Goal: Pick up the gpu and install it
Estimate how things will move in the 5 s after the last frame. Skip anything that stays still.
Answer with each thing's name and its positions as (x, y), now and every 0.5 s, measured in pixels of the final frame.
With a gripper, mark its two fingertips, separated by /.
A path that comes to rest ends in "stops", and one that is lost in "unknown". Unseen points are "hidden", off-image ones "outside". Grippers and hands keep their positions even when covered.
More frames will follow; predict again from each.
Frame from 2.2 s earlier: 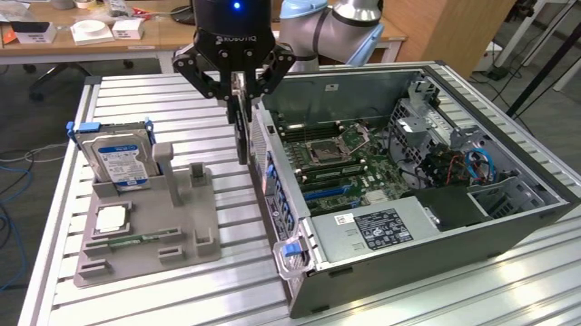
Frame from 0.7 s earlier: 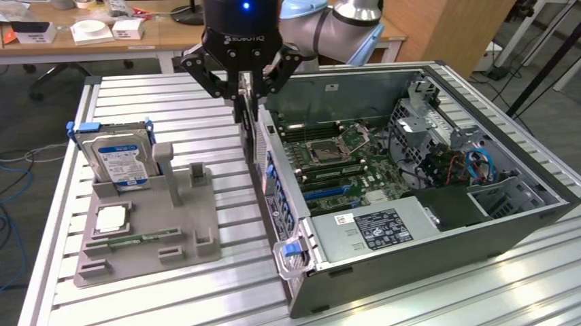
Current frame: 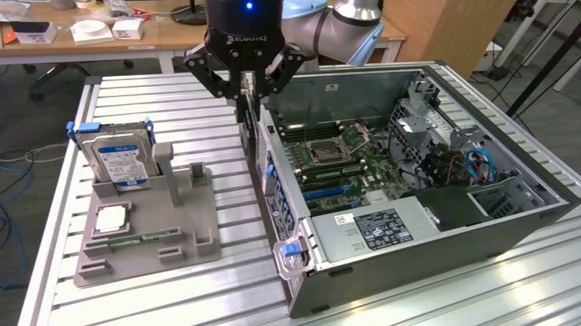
black graphics card: (251, 118) (251, 118) (251, 118) (253, 118) (254, 118) (255, 118) (257, 117) (259, 117) stops
black Robotiq gripper: (241, 120)/(257, 120) (241, 120)/(257, 120) (242, 120)/(258, 120) (244, 120)/(259, 120) (245, 120)/(260, 119) (246, 120)/(262, 119) (249, 120)/(263, 119) (250, 120)/(265, 119) stops

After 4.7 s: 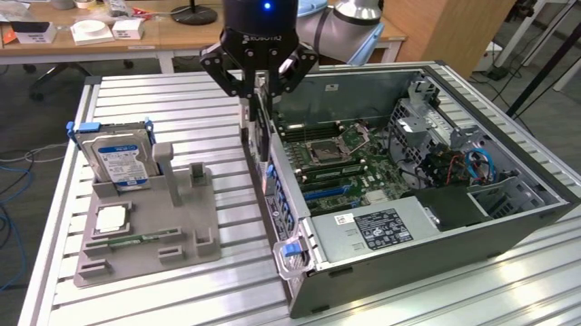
black graphics card: (262, 117) (263, 117) (265, 117) (266, 117) (268, 116) (269, 116) (270, 116) (272, 116) (274, 116) stops
black Robotiq gripper: (254, 120)/(269, 119) (255, 119)/(270, 118) (257, 119)/(271, 118) (258, 119)/(273, 118) (260, 118)/(274, 117) (261, 118)/(276, 117) (263, 118)/(277, 117) (264, 118)/(279, 117) (266, 118)/(281, 117) stops

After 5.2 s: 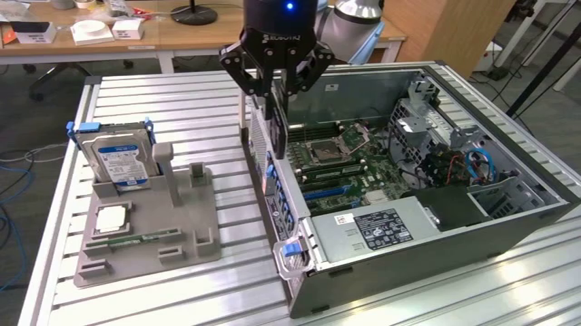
black graphics card: (277, 115) (278, 115) (280, 115) (281, 115) (283, 114) (284, 114) (285, 114) (287, 114) stops
black Robotiq gripper: (270, 117)/(284, 116) (271, 117)/(286, 116) (272, 117)/(287, 116) (274, 117)/(289, 116) (275, 117)/(290, 116) (277, 116)/(291, 116) (278, 116)/(292, 115) (279, 116)/(294, 115) stops

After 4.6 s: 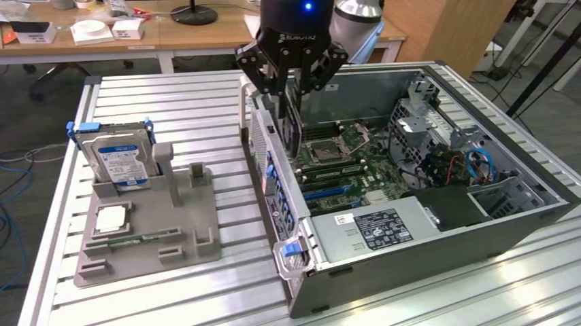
black graphics card: (290, 114) (291, 114) (293, 114) (294, 113) (295, 113) (297, 113) (298, 113) (300, 113) stops
black Robotiq gripper: (282, 116)/(297, 115) (284, 116)/(298, 115) (285, 116)/(299, 115) (286, 115)/(301, 114) (288, 115)/(303, 114) (290, 115)/(304, 114) (291, 115)/(305, 114) (292, 115)/(307, 114) stops

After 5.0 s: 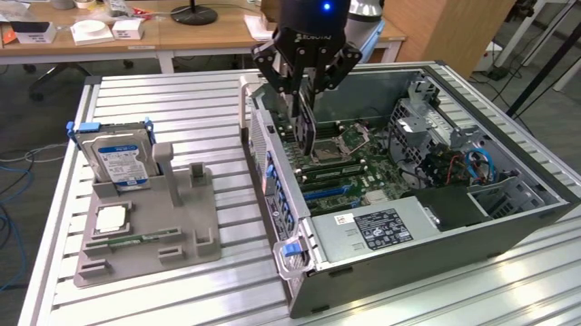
black graphics card: (303, 112) (304, 112) (305, 112) (307, 112) (307, 112) (308, 112) (310, 112) (315, 111) (319, 111) (324, 110) (329, 110)
black Robotiq gripper: (296, 114)/(310, 113) (297, 114)/(312, 113) (298, 114)/(313, 113) (299, 114)/(314, 113) (300, 114)/(315, 113) (301, 114)/(315, 113) (303, 114)/(318, 113) (309, 113)/(322, 112) (313, 113)/(326, 112) (317, 112)/(331, 111) (322, 111)/(336, 110)

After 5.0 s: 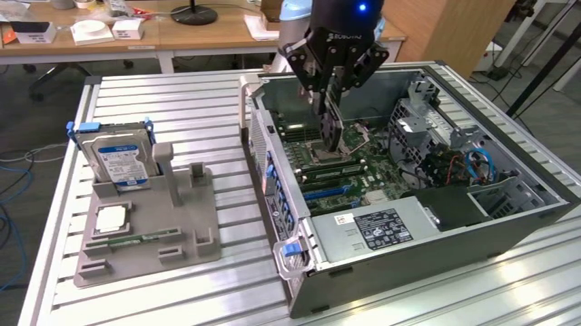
black graphics card: (329, 110) (333, 110) (336, 110) (340, 109) (344, 109) (345, 109) (346, 109) (346, 109) (347, 109) (351, 108) (358, 108)
black Robotiq gripper: (322, 111)/(336, 110) (326, 111)/(340, 110) (330, 111)/(344, 110) (335, 111)/(348, 110) (339, 111)/(352, 110) (340, 110)/(354, 109) (341, 110)/(354, 109) (342, 110)/(355, 109) (342, 110)/(356, 109) (346, 109)/(359, 108) (352, 109)/(366, 108)

